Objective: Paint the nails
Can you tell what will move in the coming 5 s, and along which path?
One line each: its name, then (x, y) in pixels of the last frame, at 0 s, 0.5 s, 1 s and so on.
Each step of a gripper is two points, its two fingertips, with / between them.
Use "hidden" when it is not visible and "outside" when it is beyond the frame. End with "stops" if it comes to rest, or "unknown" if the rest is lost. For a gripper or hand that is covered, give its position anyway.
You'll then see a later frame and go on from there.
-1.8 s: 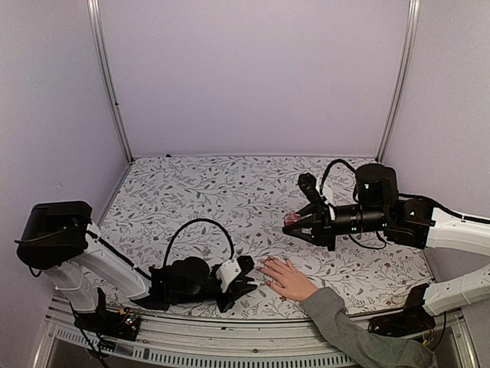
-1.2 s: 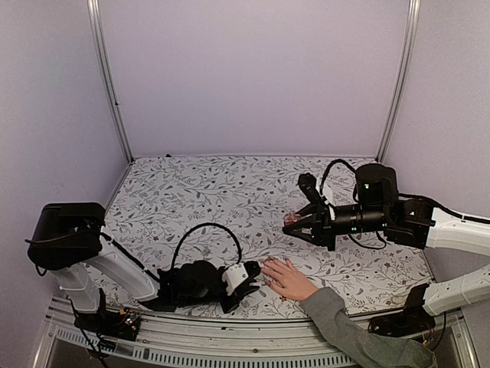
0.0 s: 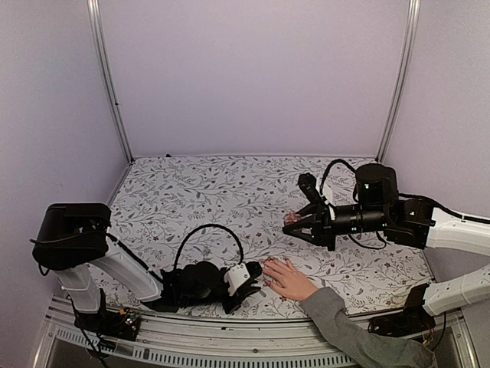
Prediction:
white-capped polish brush: (259, 284) (259, 283) (259, 282) (259, 281) (258, 279) (257, 277) (251, 274) (255, 277) (259, 280) stops
robot's left gripper: (257, 283)/(258, 287) (256, 282)/(258, 286) (257, 281)/(258, 285) (256, 280)/(258, 284) (255, 277)/(257, 281) (254, 275)/(256, 278) (247, 272)/(250, 276) (256, 277)/(257, 281) (258, 280)/(260, 283) stops

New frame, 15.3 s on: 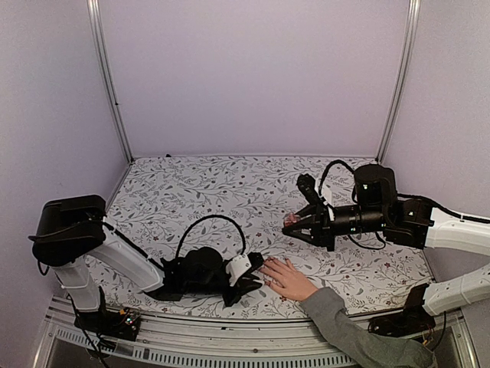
white-capped polish brush: (260, 281) (259, 280) (258, 278) (256, 275) (255, 276) (263, 286) (260, 282) (258, 278) (256, 273) (250, 272) (257, 275)
robot's left gripper: (258, 281)/(260, 285) (256, 279)/(258, 283) (255, 277)/(257, 281) (253, 274)/(255, 277) (251, 276)/(253, 280) (261, 284)/(262, 288) (256, 280)/(258, 284) (255, 277)/(256, 280) (252, 273)/(254, 276) (245, 272)/(247, 275) (255, 275)/(256, 278)

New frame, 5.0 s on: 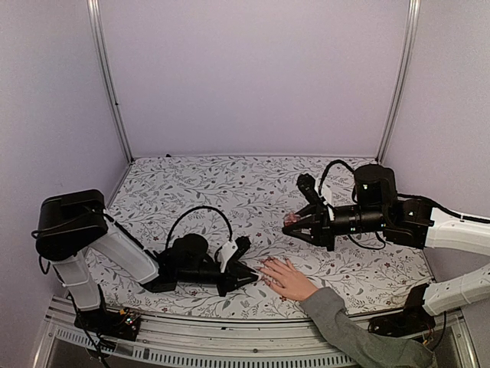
white-capped polish brush: (258, 275) (259, 276) (259, 276) (257, 275) (254, 273) (257, 275) (260, 279) (259, 277) (257, 273) (251, 268) (242, 250)
robot's left gripper: (255, 275)/(257, 278) (257, 277)/(258, 280) (256, 277)/(257, 280) (254, 275)/(256, 278) (251, 273)/(253, 275) (254, 275)/(255, 278) (257, 279)/(259, 282) (256, 278)/(257, 281) (254, 273)/(256, 276) (246, 268)/(247, 271) (236, 249)/(237, 252)

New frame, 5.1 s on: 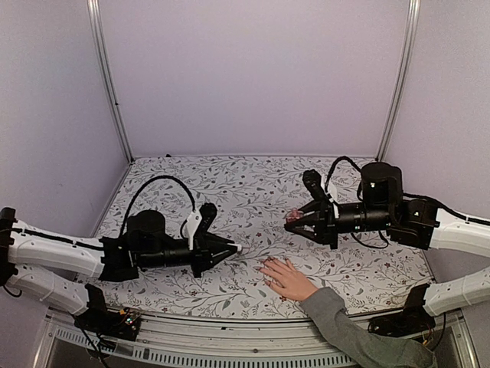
pink nail polish bottle: (293, 217) (285, 236) (273, 256) (267, 263) stops
white-capped polish brush: (240, 248) (229, 240) (234, 251) (246, 255) (250, 252) (253, 255) (253, 256) (253, 257) (254, 257) (255, 258) (258, 260)
robot's left gripper: (234, 245)/(235, 248) (217, 237)/(218, 241) (229, 249)/(230, 254) (240, 251)/(241, 256) (245, 250)/(246, 255) (247, 252)/(248, 257) (246, 253)/(248, 258) (246, 253)/(248, 258) (247, 255)/(249, 260) (249, 257)/(251, 262) (253, 258)/(254, 263)
robot's right gripper: (287, 225)/(288, 219) (274, 252)/(275, 245) (266, 267)/(267, 260) (262, 273)/(262, 265) stops

